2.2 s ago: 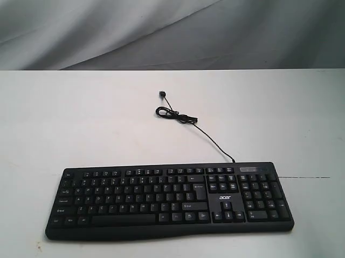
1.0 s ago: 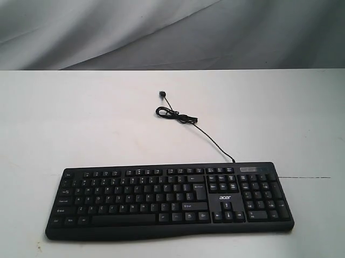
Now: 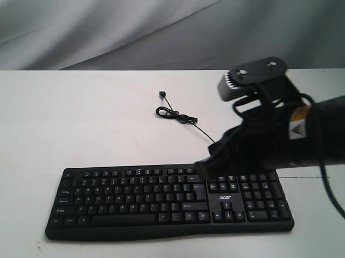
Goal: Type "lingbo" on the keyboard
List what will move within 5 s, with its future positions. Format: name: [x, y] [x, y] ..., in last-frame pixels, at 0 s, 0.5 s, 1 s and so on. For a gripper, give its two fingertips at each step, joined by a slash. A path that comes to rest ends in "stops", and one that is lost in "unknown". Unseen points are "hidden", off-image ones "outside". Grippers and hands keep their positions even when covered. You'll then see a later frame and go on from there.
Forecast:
robot's right gripper: [218, 152]/[218, 152] [146, 166]/[146, 166] [153, 183]/[153, 183] [151, 186]/[151, 186] [153, 191]/[153, 191] [154, 190]/[154, 190] [155, 194]/[155, 194] [157, 195]/[157, 195] [156, 195]/[156, 195] [154, 193]/[154, 193] [139, 175]/[139, 175]

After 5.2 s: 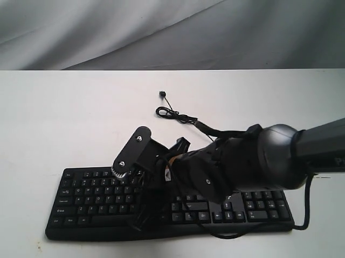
robot's right gripper: [141, 184]/[141, 184] [144, 179]/[144, 179] [143, 180]/[143, 180] [144, 184]/[144, 184] [140, 180]/[140, 180] [127, 199]/[127, 199] [127, 199]/[127, 199] [129, 205]/[129, 205] [125, 197]/[125, 197] [113, 191]/[113, 191] [114, 196]/[114, 196]

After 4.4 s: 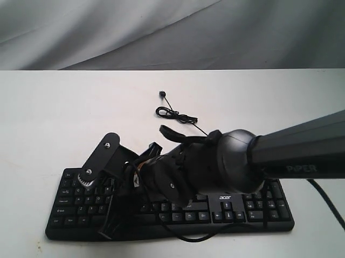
robot's right gripper: [113, 191]/[113, 191] [114, 194]/[114, 194] [112, 189]/[112, 189] [117, 197]/[117, 197] [116, 202]/[116, 202] [118, 205]/[118, 205] [120, 186]/[120, 186] [148, 181]/[148, 181] [152, 173]/[152, 173] [155, 177]/[155, 177] [151, 182]/[151, 182]

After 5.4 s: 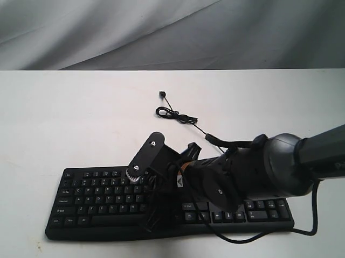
robot's right gripper: [151, 185]/[151, 185] [151, 143]/[151, 143] [214, 127]/[214, 127] [216, 130]/[216, 130] outside outside outside outside outside stops

